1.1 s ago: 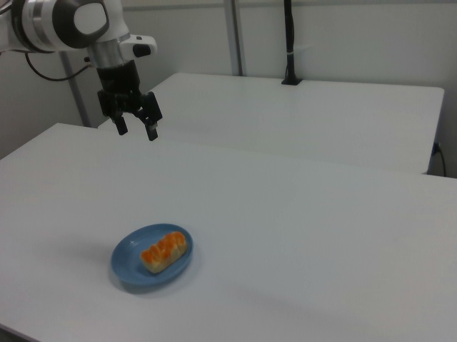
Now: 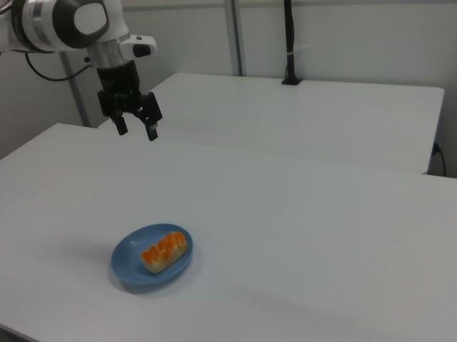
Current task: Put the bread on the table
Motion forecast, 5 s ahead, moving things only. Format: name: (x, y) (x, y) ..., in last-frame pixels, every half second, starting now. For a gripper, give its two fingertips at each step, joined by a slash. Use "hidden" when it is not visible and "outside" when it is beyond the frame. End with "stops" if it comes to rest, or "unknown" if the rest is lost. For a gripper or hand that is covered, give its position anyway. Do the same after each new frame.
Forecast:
orange-topped bread roll: (164, 252) (164, 252) (164, 252) (164, 252) (149, 246) (125, 237) (102, 229) (85, 233) (76, 237) stops
gripper: (153, 140)/(125, 135) (161, 150)/(134, 144) (166, 207)/(139, 199) (174, 250)/(148, 240) (178, 259)/(159, 252) (167, 255)/(153, 250) (116, 231)/(102, 228) (87, 233)/(73, 231) (91, 211)/(68, 207) (127, 164)/(102, 160) (143, 147)/(116, 142)

